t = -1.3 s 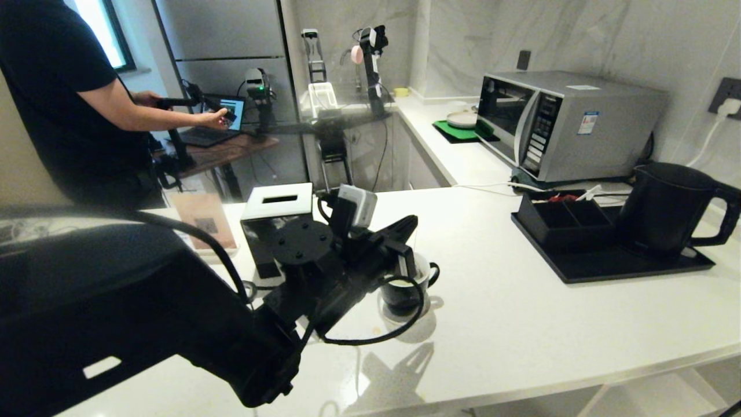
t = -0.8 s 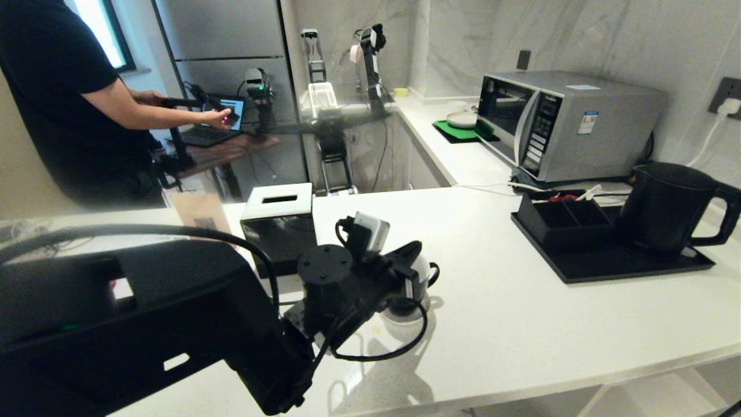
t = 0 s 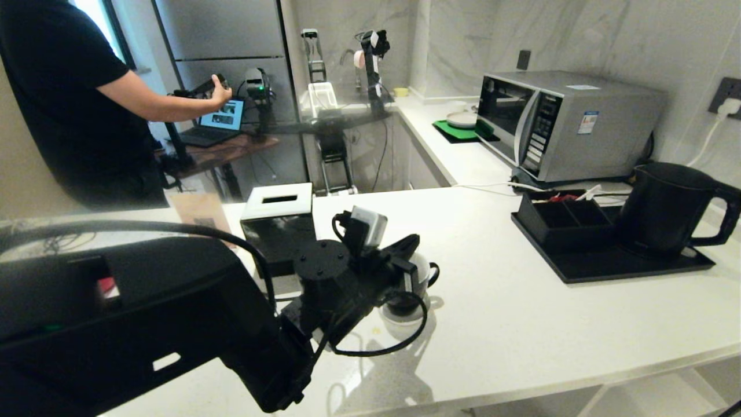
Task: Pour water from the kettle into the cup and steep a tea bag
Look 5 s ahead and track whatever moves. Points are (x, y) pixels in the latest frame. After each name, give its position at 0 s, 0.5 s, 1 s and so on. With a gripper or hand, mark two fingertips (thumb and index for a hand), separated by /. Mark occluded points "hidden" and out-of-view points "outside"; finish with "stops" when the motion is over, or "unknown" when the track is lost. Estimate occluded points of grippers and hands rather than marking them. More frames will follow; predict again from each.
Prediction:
tea bag: hidden hidden hidden (403, 260) (403, 277) hidden hidden (406, 276) (371, 250) (346, 220) (328, 189)
pink bowl: (360, 58) (358, 55) (356, 52) (354, 51) (355, 57) (355, 55) (356, 55) (357, 58) (361, 63) (359, 54) (354, 42)
hand on the right: (215, 78)/(229, 89) (220, 90)/(231, 99) (224, 103)/(232, 109) (227, 118)/(231, 122) (226, 111)/(231, 118) (227, 113)/(232, 119) (221, 122)/(226, 126) (222, 130)/(225, 134) (215, 94)/(228, 104) outside outside
robot's left gripper: (419, 238)/(420, 238) (413, 200)/(414, 200) (398, 172)/(400, 173) (398, 188)/(399, 189) (402, 218)/(403, 218) (407, 239)/(408, 240) (413, 242)/(415, 243) (404, 222)/(405, 223) (368, 188)/(369, 189) (326, 152)/(327, 153) (313, 111)/(314, 111)

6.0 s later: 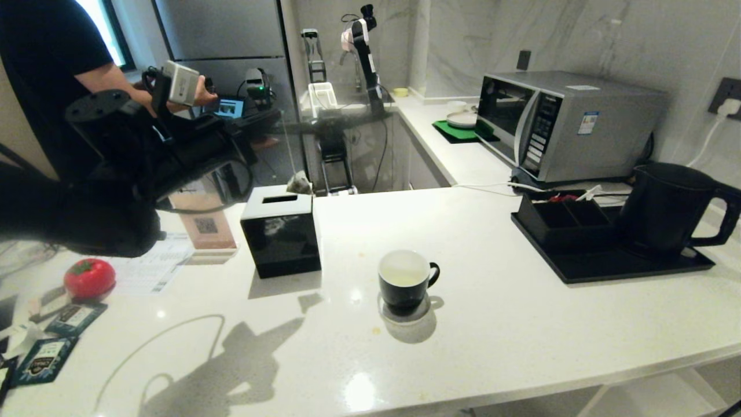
tea bag: (299, 184) (292, 189) (291, 190) (291, 193) (275, 198) (281, 197) hidden hidden hidden hidden hidden
pink bowl: (348, 39) (346, 38) (346, 38) (346, 39) (348, 49) (361, 68) (387, 71) (396, 70) (394, 80) (397, 85) (399, 88)
hand on the left: outside outside (152, 76)/(159, 83) (153, 78)/(160, 84) (159, 88)/(166, 94) (158, 92)/(165, 98) (156, 91)/(163, 97) (161, 94)/(168, 100) (167, 94)/(174, 101) (171, 95)/(180, 102) (174, 96)/(183, 102)
hand on the right: (203, 78)/(215, 96) (202, 78)/(214, 97) (200, 74)/(215, 93) (202, 81)/(214, 96) (210, 104)/(216, 112) (208, 94)/(217, 103) (207, 83)/(212, 93) (217, 99)/(221, 108) (227, 104)/(232, 113) (233, 104)/(236, 113) (236, 105)/(237, 114)
robot's left gripper: (279, 110)/(279, 110) (278, 122)/(279, 123) (274, 122)/(275, 123) (271, 131)/(272, 132) (268, 138)/(269, 138) (267, 137)/(268, 138) (268, 155)/(269, 155) (269, 174)/(269, 174) (266, 176)/(272, 180) (259, 165)/(278, 179) (256, 171)/(279, 188)

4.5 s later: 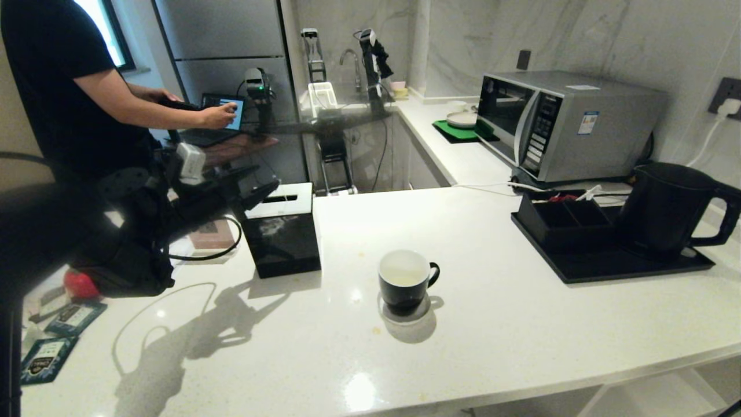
hand on the left: (171, 95)/(181, 102) (174, 96)/(184, 102) (177, 96)/(186, 103) outside outside outside outside outside (191, 102)/(197, 109) (196, 105)/(203, 112) (201, 107)/(208, 115)
hand on the right: (234, 104)/(236, 114) (236, 105)/(237, 114) (239, 105)/(239, 115) (230, 94)/(231, 104) (230, 99)/(231, 108) (235, 108)/(237, 115) (238, 110)/(241, 118) (241, 115)/(243, 123) (244, 121)/(244, 129) (248, 124)/(250, 132) (252, 125)/(254, 133)
robot's left gripper: (258, 165)/(278, 179) (256, 172)/(279, 189) (248, 174)/(273, 192) (239, 163)/(267, 182) (227, 138)/(257, 157) (223, 136)/(240, 146) (217, 181)/(218, 181) (184, 252)/(185, 253) (144, 302)/(145, 302) (65, 372)/(67, 373) outside

